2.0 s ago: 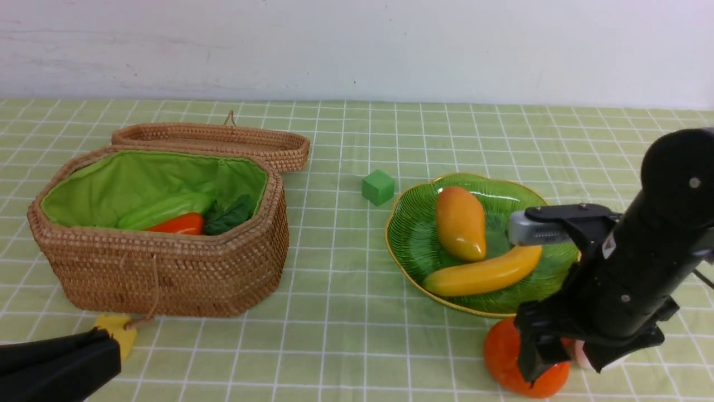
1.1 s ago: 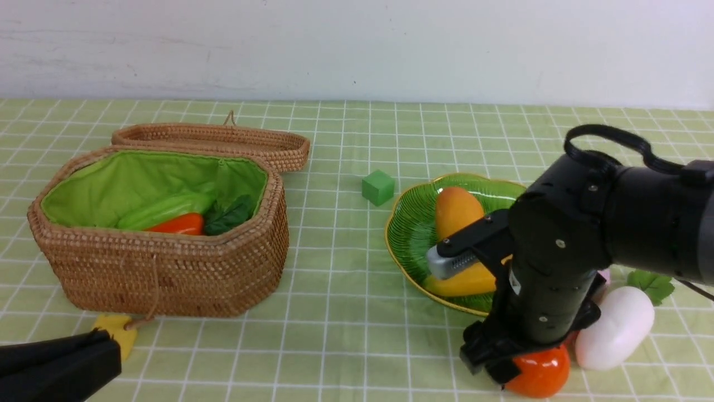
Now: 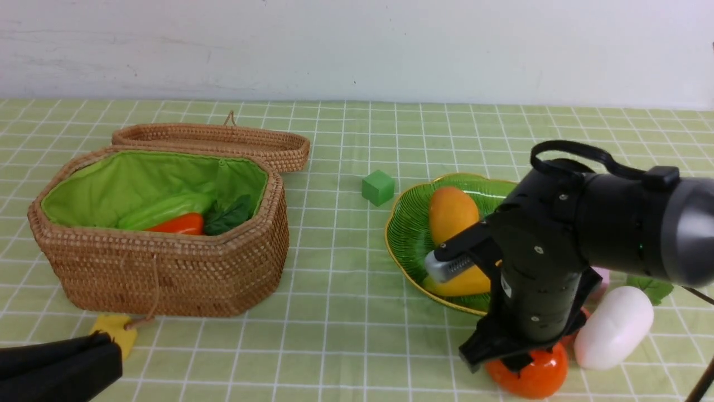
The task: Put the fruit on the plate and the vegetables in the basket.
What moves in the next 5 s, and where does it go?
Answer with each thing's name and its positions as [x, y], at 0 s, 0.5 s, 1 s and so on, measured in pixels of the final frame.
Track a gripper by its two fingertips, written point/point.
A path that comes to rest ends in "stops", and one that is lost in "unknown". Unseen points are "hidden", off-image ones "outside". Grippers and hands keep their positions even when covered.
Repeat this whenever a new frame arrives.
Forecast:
orange persimmon: [527, 361] [527, 361] [528, 361] [552, 354] [559, 341] [562, 314] [534, 203] [510, 218] [496, 223] [496, 233] [495, 235]
orange-yellow mango: [455, 223] [456, 223] [457, 223] [457, 223] [457, 223] [457, 223] [457, 223] [449, 223] [433, 225] [427, 228] [428, 229]
robot's left gripper: [110, 356]/[111, 357] [110, 356]/[111, 357] [110, 356]/[111, 358] [113, 365]/[114, 367] [114, 367]/[115, 369] [113, 367]/[115, 369] [114, 367]/[115, 369] [114, 367]/[115, 369] [119, 381]/[121, 384] outside outside
robot's right gripper: [504, 367]/[532, 349] [508, 359]/[511, 358] [475, 361]/[536, 336] [518, 372]/[569, 339] [522, 372]/[568, 340] [524, 314]/[580, 288] [503, 204]/[551, 195] [496, 206]/[550, 196] [654, 249]/[680, 247] [603, 279]/[654, 298] [589, 328]/[645, 347]

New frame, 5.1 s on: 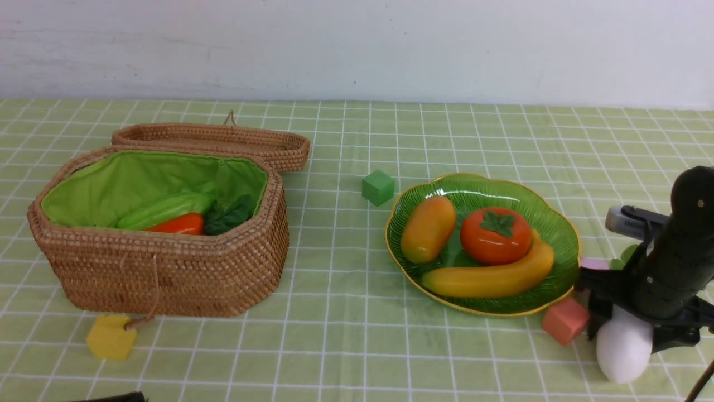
white radish with green leaves: [626, 324] [626, 324] [594, 259] [562, 194] [423, 155] [213, 135] [209, 185] [224, 197] stops
robot's left gripper: outside outside outside [126, 370]/[129, 377] [31, 216]/[36, 220] outside outside [19, 204]/[27, 209] [40, 309]/[40, 309] [98, 380]/[98, 380] [103, 387]/[103, 387]
robot's right gripper: [589, 332]/[641, 350] [588, 334]/[638, 352] [594, 347]/[645, 357] [602, 257]/[656, 266] [298, 126]/[342, 112] [154, 155]/[193, 124] [150, 177]/[195, 135] [339, 131]/[342, 129] [547, 245]/[548, 244] outside outside

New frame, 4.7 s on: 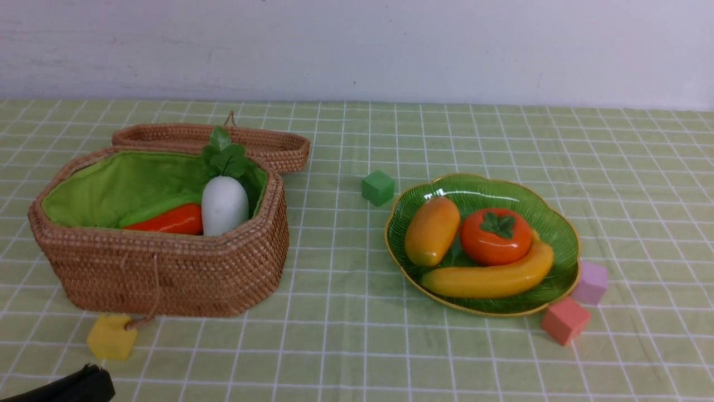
robot's left gripper: [102, 385]/[102, 386] [104, 388]/[104, 388] [104, 389]/[104, 389] [105, 390]/[106, 391] [104, 390]/[106, 392] [33, 339]/[33, 339] outside outside stops

